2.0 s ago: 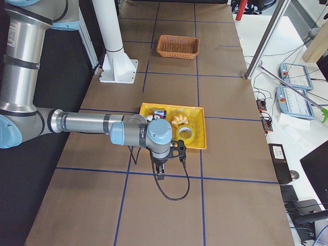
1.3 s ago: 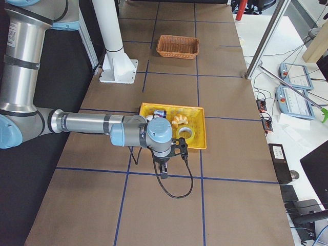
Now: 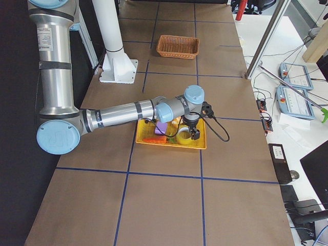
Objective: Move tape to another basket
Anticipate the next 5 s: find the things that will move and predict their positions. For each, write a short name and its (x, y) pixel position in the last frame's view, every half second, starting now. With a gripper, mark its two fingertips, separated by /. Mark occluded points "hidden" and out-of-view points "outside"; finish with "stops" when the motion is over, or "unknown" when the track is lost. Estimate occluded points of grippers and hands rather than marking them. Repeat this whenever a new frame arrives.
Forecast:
yellow tape roll: (186, 135) (186, 135) (186, 135) (186, 135) (186, 135) (186, 135) (186, 134) (188, 132) (191, 130) (190, 114) (187, 96)
robot's left gripper: outside outside outside outside outside outside outside outside outside outside (190, 2)/(187, 5)
robot's right gripper: (186, 126)/(193, 139) (189, 128)/(197, 140) (188, 129)/(197, 141) (187, 133)/(195, 144) (186, 135)/(193, 145) (188, 137)/(192, 142) (190, 138)/(191, 140) (192, 137)/(194, 140) (196, 127)/(197, 130) (197, 112)/(198, 115) (195, 98)/(195, 101)

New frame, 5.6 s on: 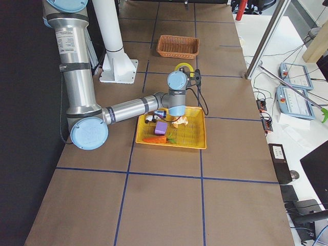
yellow tape roll: (184, 72) (176, 61) (168, 51) (162, 41) (156, 32) (155, 30) (154, 27) (154, 25) stops
robot's left gripper: (187, 11)/(186, 9) (182, 16)/(182, 10) (173, 16)/(174, 7) (165, 17)/(165, 5) (159, 18)/(160, 5) (157, 21)/(158, 8) (156, 22)/(158, 9) (155, 23)/(157, 9) (153, 23)/(155, 10) stops
robot's right gripper: (186, 80)/(186, 83) (179, 68)/(180, 71) (169, 58)/(170, 61) (160, 46)/(161, 49) (158, 39)/(159, 41) (157, 35)/(158, 38) (155, 33)/(156, 36) (155, 31)/(156, 34) (155, 31)/(155, 34) stops

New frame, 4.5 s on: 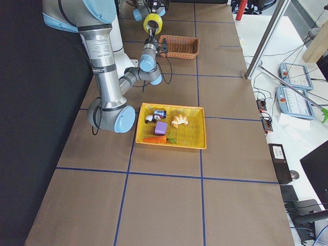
yellow tape roll: (153, 24) (153, 23) (152, 22) (152, 22) (152, 20) (156, 19) (164, 23) (171, 29) (174, 35) (175, 41) (176, 45)
robot's left gripper: (153, 24)/(154, 10) (151, 24)/(153, 11) (152, 22)/(153, 16) (152, 20)/(152, 17) (152, 19)/(152, 16) (156, 15)/(156, 12) (165, 21)/(165, 19) (173, 32)/(173, 31) (177, 39)/(177, 40) (178, 44)/(178, 45) (177, 47)/(177, 49)
robot's right gripper: (155, 30)/(155, 32) (155, 29)/(155, 31) (154, 28)/(155, 31) (155, 26)/(155, 32) (154, 24)/(156, 37) (154, 29)/(156, 42) (168, 42)/(168, 56) (184, 57)/(182, 71) (184, 75)/(184, 87) (182, 90)/(186, 101) (181, 94)/(186, 105)

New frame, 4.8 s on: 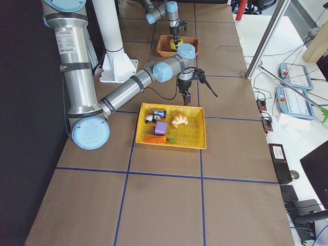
robot's left gripper: (177, 47)/(177, 48) (179, 44)/(177, 48) (187, 27)/(183, 32) (191, 5)/(187, 10) outside outside outside stops
robot's right gripper: (181, 93)/(186, 104) (180, 95)/(185, 107) (178, 109)/(184, 122) (173, 136)/(179, 151) (166, 154)/(169, 172) (164, 156)/(166, 174) (164, 156)/(165, 175) stops

